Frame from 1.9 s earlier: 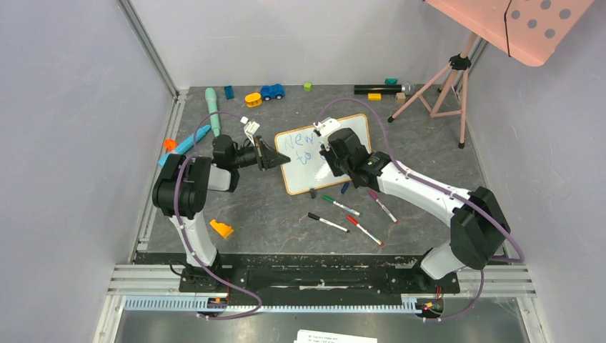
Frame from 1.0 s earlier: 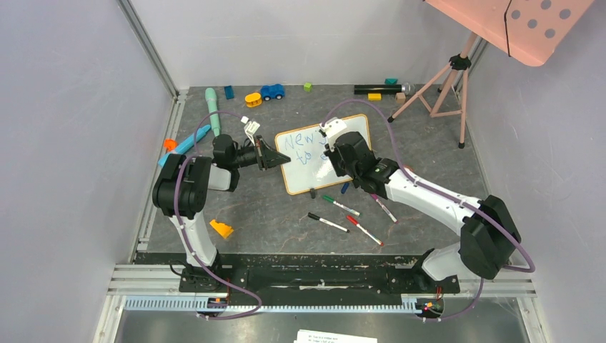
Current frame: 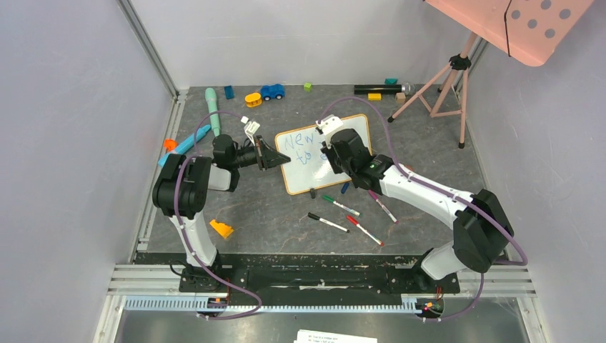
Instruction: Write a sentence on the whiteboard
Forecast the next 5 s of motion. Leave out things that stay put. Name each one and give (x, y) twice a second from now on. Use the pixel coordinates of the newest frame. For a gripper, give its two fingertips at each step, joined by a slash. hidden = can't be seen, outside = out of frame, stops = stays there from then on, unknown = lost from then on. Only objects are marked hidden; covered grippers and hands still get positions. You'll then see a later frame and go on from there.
blue marker: (326, 156) (327, 160) (326, 157) (327, 154) (330, 157) (329, 154) (329, 153) (333, 155) (336, 153) (341, 145) (338, 146)
robot's right gripper: (333, 156)/(334, 155) (335, 162)/(336, 162) (334, 159)/(335, 158) (335, 155)/(336, 154) (338, 161)/(339, 160) (336, 157)/(337, 156) (336, 155)/(337, 154) (340, 158)/(341, 157) (341, 159)/(342, 158) (344, 147)/(345, 147) (341, 150)/(343, 150)

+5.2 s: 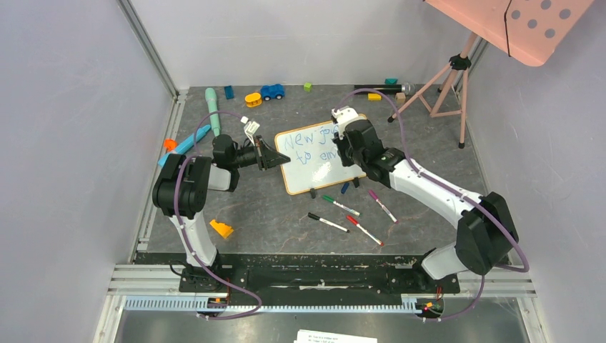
blue marker: (337, 147) (338, 152) (339, 155) (337, 152) (337, 150) (339, 151) (340, 152) (342, 153) (346, 154) (349, 153) (347, 149)

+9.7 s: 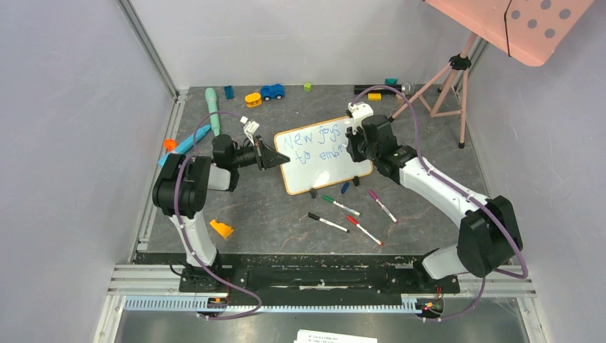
robot's right gripper: (349, 147)/(350, 147) (351, 151)/(352, 151) (351, 150)/(353, 149) (351, 148)/(353, 148) (353, 150)/(354, 149) (354, 152)/(356, 152) (357, 148)/(359, 147) stops

